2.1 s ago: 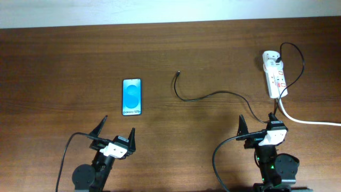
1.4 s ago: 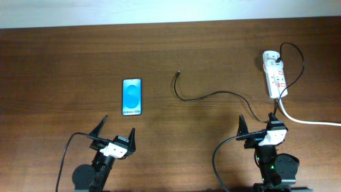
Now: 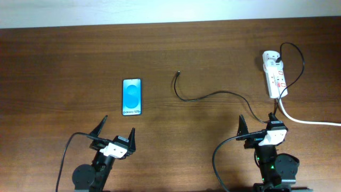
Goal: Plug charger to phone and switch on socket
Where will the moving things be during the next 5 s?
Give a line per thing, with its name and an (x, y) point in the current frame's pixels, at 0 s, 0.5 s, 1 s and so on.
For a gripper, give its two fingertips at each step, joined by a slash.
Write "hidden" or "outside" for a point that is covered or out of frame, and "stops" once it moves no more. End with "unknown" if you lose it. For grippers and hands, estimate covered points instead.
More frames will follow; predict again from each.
robot's left gripper: (107, 117)/(133, 128) (107, 117)/(133, 128) (106, 115)/(133, 127) (105, 114)/(133, 125) (106, 88)/(133, 104) (117, 68)/(138, 80) (124, 61)/(144, 71) (124, 82)/(148, 83) (122, 94)/(145, 94) stops

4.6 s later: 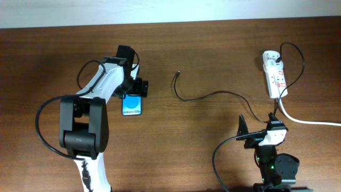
blue-screen Galaxy phone: (132, 97) (132, 97) (132, 97) (132, 93) (135, 86) (144, 85) (150, 80) (152, 73) (151, 72) (142, 70) (132, 70)
robot's left gripper: (123, 95)/(145, 95) (123, 95)/(145, 96) (123, 94)/(144, 95) (125, 94)/(142, 95) (126, 81)/(143, 80) (135, 84)/(151, 77) (152, 85)/(161, 69) (152, 81)/(157, 62) (153, 81)/(157, 62) (145, 79)/(149, 60) (128, 79)/(131, 60)
robot's right gripper: (242, 116)/(269, 114) (242, 116)/(269, 114) (242, 116)/(269, 114) (242, 116)/(269, 114) (242, 116)/(269, 114) (242, 116)/(269, 114) (244, 112)/(273, 110) (241, 112)/(268, 110) (234, 77)/(259, 78) (219, 48)/(235, 55) (187, 70)/(195, 76)

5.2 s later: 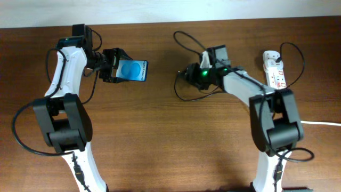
blue-screen Galaxy phone: (128, 70) (128, 70) (128, 70) (128, 71) (136, 72) (148, 67) (154, 61) (146, 68) (144, 74) (150, 75) (155, 76)
robot's left gripper: (129, 79)/(131, 61) (129, 80)/(131, 61) (129, 80)/(131, 61) (128, 80)/(131, 62) (137, 81)/(141, 63) (149, 75)/(151, 55) (153, 70)/(153, 49) (143, 80)/(146, 61) (138, 82)/(142, 64) (151, 84)/(156, 66) (155, 85)/(160, 67)
robot's right gripper: (179, 75)/(186, 81) (169, 77)/(177, 82) (170, 78)/(176, 81) (198, 72)/(204, 78) (173, 68)/(182, 72) (176, 65)/(185, 71) (176, 65)/(185, 71) (175, 65)/(184, 70) (159, 69)/(168, 72) (150, 74)/(160, 76) (156, 77)/(162, 78)

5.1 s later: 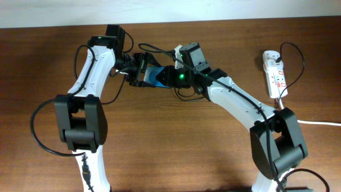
blue-screen Galaxy phone: (155, 76) (158, 76) (168, 74) (186, 52) (185, 21) (174, 24) (173, 21) (170, 25) (161, 35) (148, 41) (138, 42)
robot's left gripper: (155, 85)/(160, 67) (155, 84)/(160, 66) (158, 76)/(160, 71) (165, 50)/(167, 43) (168, 25)/(170, 15) (166, 19)/(167, 9) (168, 15)/(169, 13) (169, 15)/(170, 14) (161, 27)/(161, 26) (140, 37)/(140, 36) (141, 37)/(141, 36)
robot's right gripper: (157, 77)/(162, 78) (160, 78)/(160, 78) (169, 74)/(169, 74) (186, 47)/(186, 47) (184, 20)/(184, 20) (171, 25)/(171, 25) (172, 23)/(172, 23) (171, 23)/(171, 35) (172, 20)/(177, 41) (196, 39)/(212, 54) (194, 58)/(207, 63)

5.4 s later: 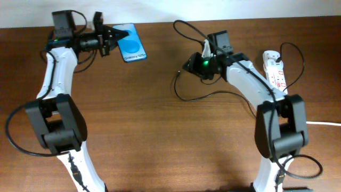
blue-screen Galaxy phone: (130, 43) (128, 42) (127, 42) (127, 42) (128, 42) (131, 44) (152, 48) (152, 33) (154, 31) (156, 30) (157, 29)
black charger cable: (242, 96) (242, 96) (242, 96) (243, 95) (246, 93) (248, 92) (245, 99) (231, 95) stops
robot's left gripper: (127, 35)/(127, 34) (124, 35)/(124, 34) (124, 35)/(124, 34) (124, 35)/(124, 34) (124, 35)/(124, 34) (131, 35)/(131, 35) (153, 39)/(153, 38) (151, 22)/(151, 22) (152, 21)/(152, 21) (155, 20)/(155, 20) (157, 21)/(157, 20)
robot's right gripper: (183, 67)/(190, 70) (176, 77)/(181, 80) (171, 77)/(176, 80) (174, 76)/(174, 77) (188, 73)/(188, 73) (192, 61)/(192, 61) (181, 83)/(181, 83) (161, 77)/(161, 77) (161, 68)/(161, 68) stops

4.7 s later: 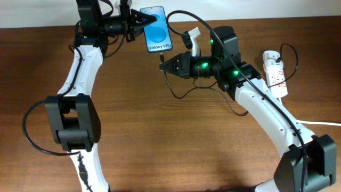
blue-screen Galaxy phone: (156, 29) (157, 30) (158, 30) (159, 30) (161, 30) (161, 30) (165, 35) (153, 43) (155, 65) (154, 80) (152, 86)
black charger cable: (231, 93) (232, 93) (232, 92) (232, 92) (232, 92) (232, 92) (232, 94) (225, 97) (226, 101) (225, 103) (224, 104)
robot's left gripper: (155, 20)/(155, 20) (158, 21)/(158, 20) (158, 21)/(158, 20) (158, 21)/(158, 20) (161, 21)/(161, 21) (161, 21)/(161, 21) (165, 25)/(165, 24) (153, 33)/(153, 33) (155, 57)/(155, 57) (158, 75)/(158, 75) (150, 80)/(150, 80)
robot's right gripper: (161, 67)/(161, 67) (161, 66)/(161, 66) (164, 65)/(164, 65) (164, 65)/(164, 65) (164, 64)/(164, 64) (164, 64)/(165, 65) (162, 62)/(169, 65) (177, 56)/(183, 62) (180, 61)/(189, 67) (181, 62)/(190, 68) (181, 64)/(191, 70)

